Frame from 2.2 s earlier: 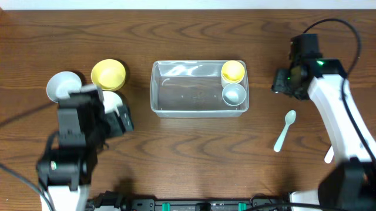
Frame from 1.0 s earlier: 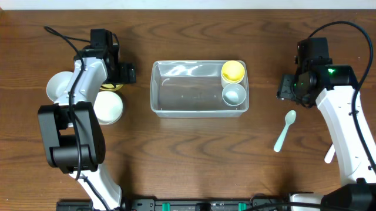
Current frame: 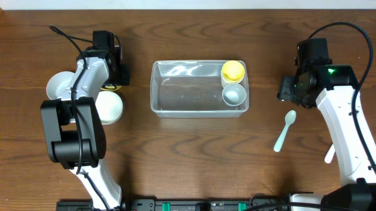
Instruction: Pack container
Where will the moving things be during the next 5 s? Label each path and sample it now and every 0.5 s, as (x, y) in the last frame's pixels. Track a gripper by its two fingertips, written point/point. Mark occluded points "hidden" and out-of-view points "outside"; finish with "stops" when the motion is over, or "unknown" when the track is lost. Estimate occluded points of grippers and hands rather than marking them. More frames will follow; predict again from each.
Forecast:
yellow bowl: (109, 74) (107, 75) (106, 76) (105, 82) hidden hidden hidden (173, 86) stops
robot's left gripper: (113, 81)/(125, 80) (116, 82)/(123, 82) (118, 82)/(121, 82) (119, 81)/(119, 81) (121, 78)/(122, 77) (140, 57)/(141, 57) (183, 80)/(184, 80) (186, 89)/(187, 89) (180, 83)/(191, 89) (139, 65)/(170, 71) (97, 105)/(124, 94)
robot's right gripper: (283, 92)/(304, 96) (283, 92)/(304, 96) (283, 92)/(304, 97) (283, 93)/(304, 97) (282, 93)/(304, 97) (297, 92)/(320, 100) (298, 94)/(321, 102) stops

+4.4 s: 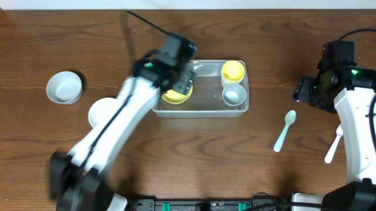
yellow bowl: (175, 88) (175, 88) (175, 88) (175, 88) (175, 88) (175, 88) (175, 88) (175, 88) (175, 88) (167, 88) (167, 88)
white bowl: (106, 114) (107, 115) (107, 115) (106, 115) (103, 118) (103, 118) (104, 110) (136, 76) (164, 73) (166, 81) (166, 81)
clear plastic container: (200, 88) (200, 88) (200, 88) (200, 88) (200, 88) (200, 88) (200, 88) (200, 88) (200, 88) (192, 89) (192, 89)
robot's left gripper: (160, 69)/(185, 78) (91, 97)/(120, 86) (108, 118)/(131, 109) (116, 115)/(124, 113) (120, 114)/(120, 114) (120, 114)/(120, 114) (118, 104)/(118, 104) (153, 77)/(154, 77) (178, 82)/(178, 83) (179, 87)/(180, 87) (173, 85)/(186, 88)

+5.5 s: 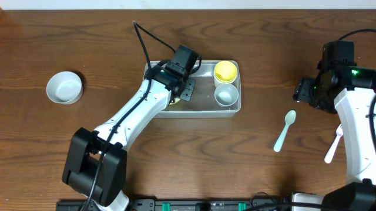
grey bowl: (65, 87) (65, 87) (65, 87) (65, 87) (65, 87) (65, 87) (65, 87) (65, 87) (65, 90) (64, 94) (64, 97)
robot's left gripper: (174, 85)/(185, 88) (177, 84)/(183, 86) (180, 85)/(180, 85) (182, 86)/(182, 86) (182, 93)/(182, 93) (174, 80)/(178, 81) (70, 76)/(101, 63) (60, 97)/(84, 81) (71, 99)/(89, 89) (78, 98)/(85, 94) (75, 92)/(79, 90)

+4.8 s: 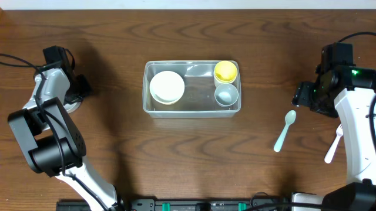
grey bowl: (64, 97) (64, 97) (64, 97) (64, 97) (66, 97) (68, 98) (68, 101) (74, 97) (128, 81) (165, 75) (165, 80)
robot's left gripper: (78, 97)/(83, 94) (73, 89)/(77, 87) (78, 90)/(82, 87) (78, 93)/(85, 88) (82, 98)/(88, 94) (84, 97)/(87, 95) (85, 96)/(85, 96) (87, 87)/(88, 87) (159, 72)/(159, 72) (177, 88)/(178, 88) (174, 83)/(186, 88)

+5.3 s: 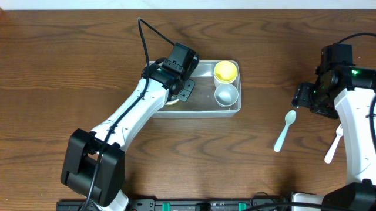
mint green spoon: (285, 130) (285, 130) (285, 130) (285, 130) (285, 130) (285, 130) (285, 130) (285, 130) (284, 129) (283, 128) (262, 113)
robot's left gripper: (175, 84)/(185, 89) (135, 73)/(158, 77) (86, 89)/(112, 79) stops
robot's right gripper: (297, 102)/(322, 111) (298, 96)/(327, 107) (297, 98)/(325, 118) (278, 115)/(302, 132) (275, 118)/(299, 133) (274, 119)/(296, 133) (274, 121)/(292, 132) (276, 122)/(290, 130) (281, 125)/(286, 127) (283, 126)/(284, 127) (284, 96)/(286, 97)

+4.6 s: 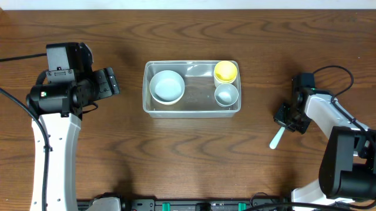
mint green spoon: (283, 128) (257, 109) (236, 94) hidden (191, 107) stops
white fork: hidden hidden (336, 142) (336, 142) (336, 142) (336, 142) (336, 142) (336, 142) (336, 142) (334, 141) (329, 140)
robot's right gripper: (283, 125)/(285, 126) (278, 77)/(280, 77) (208, 73)/(210, 71) (184, 94)/(184, 92) (184, 106)/(188, 93) (186, 93)/(199, 77) (302, 70)/(335, 84) (329, 115)/(354, 136) (321, 122)/(346, 140) (317, 123)/(342, 140) (318, 126)/(331, 135)

